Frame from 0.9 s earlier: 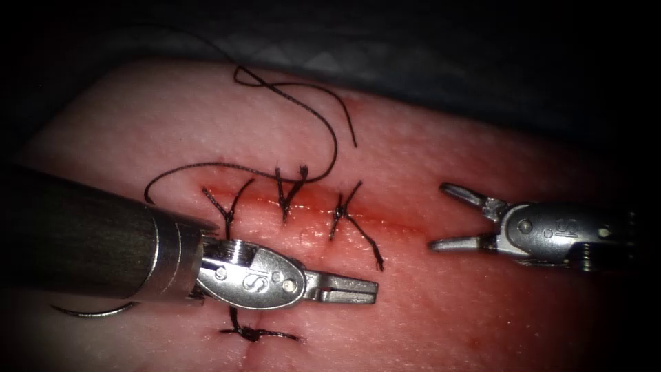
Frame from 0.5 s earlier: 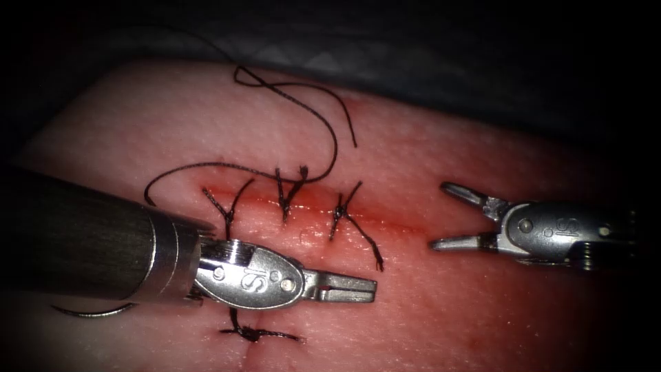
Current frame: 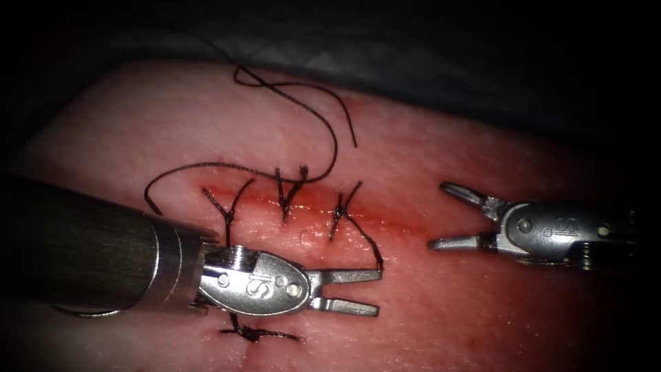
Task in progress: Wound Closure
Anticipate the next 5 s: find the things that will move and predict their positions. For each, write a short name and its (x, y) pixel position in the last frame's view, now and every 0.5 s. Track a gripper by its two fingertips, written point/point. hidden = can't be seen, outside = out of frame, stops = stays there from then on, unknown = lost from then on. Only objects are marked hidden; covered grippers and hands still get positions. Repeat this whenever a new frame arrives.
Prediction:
left gripper: (381, 275)/(378, 311) (384, 252)/(382, 302) (387, 241)/(386, 291) (388, 244)/(387, 280) (384, 248)/(382, 271) (379, 252)/(377, 263) (376, 250)/(374, 262) stops
right gripper: (441, 186)/(430, 246) (442, 186)/(430, 246) (444, 186)/(431, 246) (444, 188)/(432, 248) (442, 190)/(431, 250) (437, 195)/(428, 255) (412, 205)/(410, 265) (377, 207)/(377, 264) (341, 200)/(348, 256) (317, 196)/(332, 250) (302, 199)/(321, 250)

